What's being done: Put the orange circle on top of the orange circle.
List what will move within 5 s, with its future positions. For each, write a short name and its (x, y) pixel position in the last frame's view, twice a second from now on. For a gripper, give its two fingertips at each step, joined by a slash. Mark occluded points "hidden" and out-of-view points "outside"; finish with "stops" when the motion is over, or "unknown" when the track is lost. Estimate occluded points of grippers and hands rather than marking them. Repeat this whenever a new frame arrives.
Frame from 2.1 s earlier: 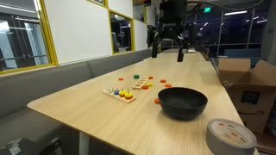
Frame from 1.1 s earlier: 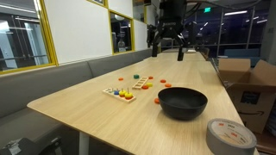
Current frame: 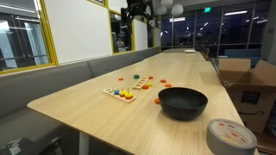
black bowl: (182, 103) (182, 103) (182, 103) (182, 103) (182, 103) (182, 103) (182, 103) (183, 103) (184, 105) (185, 107) (186, 109)
gripper: (149, 31)/(132, 34) (145, 36)/(128, 40) (152, 42)/(135, 48) (155, 54)/(140, 58) (158, 67)/(142, 70) (162, 77)/(146, 79) (163, 85)/(147, 86) (168, 94)/(152, 92) (172, 98)/(155, 96) (173, 101)/(156, 98) (171, 103)/(154, 99)

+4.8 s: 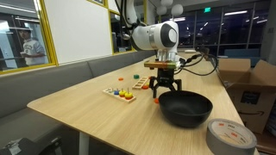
orange disc: (158, 101) (158, 101) (158, 101) (158, 101) (158, 101) (158, 101) (158, 101) hidden hidden (165, 97) (155, 87)
black bowl: (185, 108) (186, 110) (186, 111) (185, 112) (185, 112) (184, 114) (183, 116) (182, 117) (182, 117) (182, 119) (182, 119)
gripper: (173, 102)/(155, 99) (169, 104)/(153, 98) (168, 104)/(152, 98) (168, 104)/(152, 98) (168, 104)/(153, 98) (168, 105)/(153, 98) (167, 106)/(153, 99) (165, 105)/(158, 101) (165, 106)/(158, 103) (169, 101)/(162, 98) (168, 85)/(160, 83)

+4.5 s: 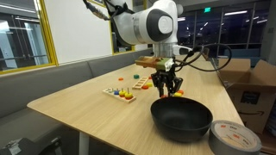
orange disc: (165, 97) (154, 87) (144, 77) (134, 67) (129, 72) (124, 76) (122, 78) (122, 80) (123, 82) (124, 83) (125, 83)
gripper: (170, 101)/(162, 98) (168, 83)/(160, 82) (154, 68)/(147, 68) (139, 68)/(132, 68) (134, 74)/(127, 75) (129, 77)/(122, 77) (126, 78)/(119, 79) (126, 82)/(118, 82) (127, 83)/(120, 83) (130, 84)/(123, 85) (130, 84)/(123, 84)

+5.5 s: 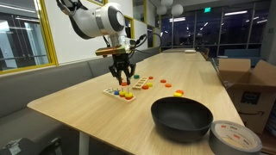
orange disc: (124, 84) (123, 85) (122, 86) (122, 87) (121, 88) (121, 89) stops
gripper: (129, 84)/(122, 85) (127, 85)/(120, 86) (126, 87)/(119, 87) (126, 88)/(119, 88) (125, 89)/(118, 89) (125, 89)/(118, 89) (129, 89)/(114, 89) (138, 86)/(122, 85) (151, 83)/(133, 82) (159, 70)/(136, 73) (162, 52)/(136, 58)

